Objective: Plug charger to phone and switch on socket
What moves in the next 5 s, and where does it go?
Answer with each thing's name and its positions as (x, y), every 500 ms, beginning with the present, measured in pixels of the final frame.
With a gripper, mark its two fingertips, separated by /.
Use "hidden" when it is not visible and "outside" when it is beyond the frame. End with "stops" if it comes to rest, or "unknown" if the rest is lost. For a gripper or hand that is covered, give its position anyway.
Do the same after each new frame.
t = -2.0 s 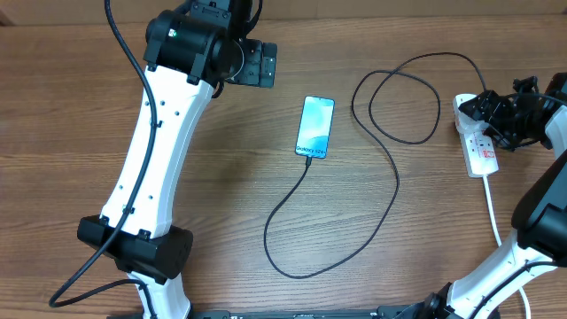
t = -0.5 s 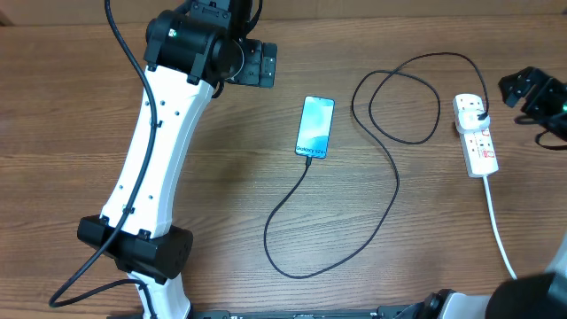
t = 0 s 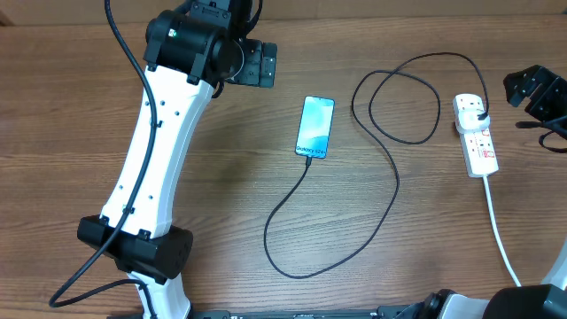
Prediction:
robot's left gripper: (212, 65)/(264, 69) (212, 65)/(264, 69) (212, 65)/(264, 69) (206, 76)/(258, 81) (191, 68)/(247, 72) (164, 100)/(221, 99) (118, 143)/(173, 136) (99, 171)/(152, 162) (108, 185)/(154, 171) (126, 194)/(171, 182) (138, 190)/(186, 186)

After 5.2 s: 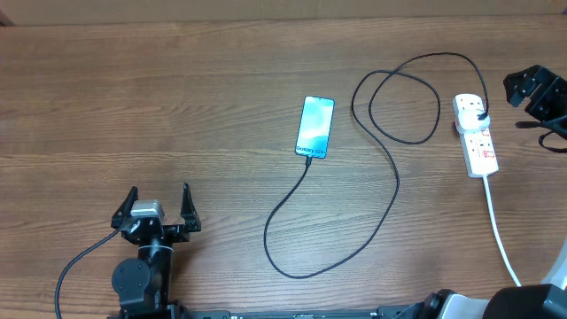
robot's right gripper: (509, 81)/(548, 106) (509, 81)/(548, 106) (509, 81)/(548, 106) (509, 81)/(548, 106) (509, 81)/(548, 106) (491, 66)/(532, 84) (429, 80)/(478, 75) (396, 154)/(441, 143) (391, 178)/(433, 168) (400, 181)/(445, 176) (403, 180)/(449, 175)

